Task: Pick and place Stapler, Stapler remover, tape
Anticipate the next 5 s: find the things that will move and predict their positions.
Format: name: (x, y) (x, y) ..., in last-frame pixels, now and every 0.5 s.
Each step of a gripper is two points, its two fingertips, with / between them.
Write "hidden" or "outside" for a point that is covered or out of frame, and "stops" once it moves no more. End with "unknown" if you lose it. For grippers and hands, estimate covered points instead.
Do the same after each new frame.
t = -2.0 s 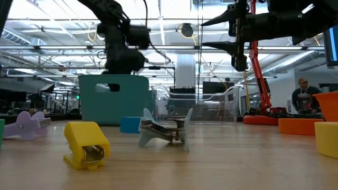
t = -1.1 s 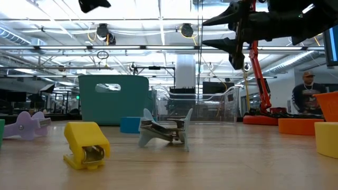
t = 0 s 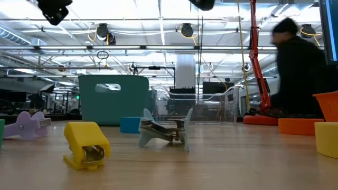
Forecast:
robot's left gripper: (71, 4)/outside (54, 6)/outside (51, 12)/outside (51, 12)/outside stops
robot's right gripper: outside outside outside outside outside outside outside outside outside/(78, 21) outside/(72, 41) (28, 17)/(79, 72)

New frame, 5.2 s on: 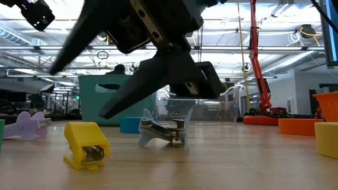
yellow mini stapler: (87, 146) (87, 146) (87, 146) (87, 146) (96, 145) (111, 144) (121, 142) (134, 137) (140, 136) (116, 115) hidden
grey staple remover: (165, 130) (165, 130) (165, 130) (172, 130) (177, 130) stops
robot's left gripper: (51, 14)/outside (51, 14)/outside (52, 15)/outside (53, 15)/outside (54, 16)/outside (55, 16)/outside (55, 16)/outside (55, 16)/outside (55, 16)/outside (55, 16)/outside (59, 9)/outside
robot's right gripper: (49, 43)/(93, 87) (56, 53)/(98, 92) (56, 55)/(95, 92) (57, 91)/(100, 124) (76, 105)/(113, 130) (91, 115)/(124, 135) (105, 123)/(135, 139) (111, 127)/(137, 140) (121, 133)/(133, 139) (97, 116)/(110, 124) (83, 37)/(91, 46)

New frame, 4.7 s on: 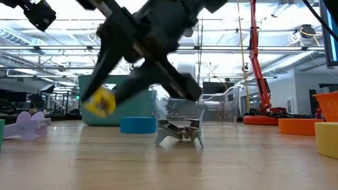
yellow mini stapler: (99, 101) hidden hidden hidden hidden hidden hidden hidden hidden (110, 11) (119, 26)
robot's left gripper: (55, 16)/outside (65, 1)/outside (91, 7)/outside (106, 6)/outside (110, 7)/outside (113, 5)/outside outside outside outside (116, 17)/(115, 12) (124, 37)/(124, 32)
robot's right gripper: (83, 85)/(94, 93) (87, 11)/(92, 19) outside outside outside outside outside outside outside outside/(137, 0) (159, 24)/(165, 32)

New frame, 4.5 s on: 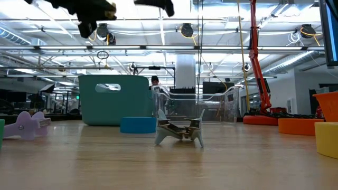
yellow mini stapler: (110, 11) (119, 26) (128, 41) (135, 53) (134, 51) (134, 53) (134, 55) (131, 66) (126, 75) hidden hidden
robot's left gripper: (116, 17)/(115, 12) (124, 37)/(124, 32) (136, 45)/(136, 41) (139, 56)/(139, 52) (138, 54)/(139, 50) (139, 54)/(139, 49) (138, 60)/(139, 56) (135, 71)/(137, 67) (128, 78)/(131, 76) (132, 95)/(135, 93) (128, 99)/(132, 96)
robot's right gripper: outside/(137, 0) (159, 24)/(165, 32) (195, 12)/(198, 25) (234, 25)/(232, 40) (259, 3)/(248, 21) outside/(247, 11) (255, 14)/(248, 30) (256, 8)/(249, 25) stops

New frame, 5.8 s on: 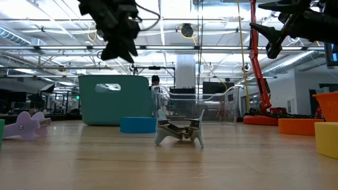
purple staple remover: (26, 126) (26, 126) (26, 126) (26, 126) (26, 126) (26, 126) (26, 126) (22, 126) (15, 122) hidden hidden
robot's left gripper: (133, 63)/(136, 57) (117, 30)/(118, 21) (73, 31)/(69, 21) (58, 63)/(53, 52) (50, 99)/(40, 86) (42, 120)/(30, 111) (42, 126)/(32, 120) (40, 136)/(34, 133) (33, 135)/(32, 134) (35, 97)/(34, 94) outside
robot's right gripper: (256, 9)/(249, 25) (256, 7)/(249, 24) (256, 7)/(249, 24) (256, 8)/(249, 25) (256, 8)/(249, 25) (256, 8)/(249, 25) (256, 8)/(249, 25) (256, 9)/(249, 26) (256, 9)/(249, 26) (256, 9)/(249, 26) outside/(257, 9)

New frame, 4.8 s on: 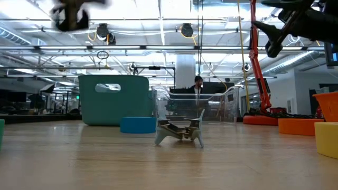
purple staple remover: hidden hidden (239, 3) (238, 3) (241, 5) (241, 9) (244, 9) (246, 9) (249, 9) stops
robot's left gripper: (106, 8)/(106, 2) outside (236, 8)/(238, 5) (234, 9)/(236, 6) (235, 13)/(238, 10) (235, 14)/(237, 12) (237, 14)/(239, 11) (238, 12)/(240, 9) (242, 16)/(244, 13) stops
robot's right gripper: (259, 5)/(250, 23) outside outside outside/(250, 11) outside/(250, 8) outside/(248, 10) outside/(248, 8) outside/(247, 10) (252, 0)/(248, 8) (251, 3)/(250, 5) (251, 4)/(251, 4)

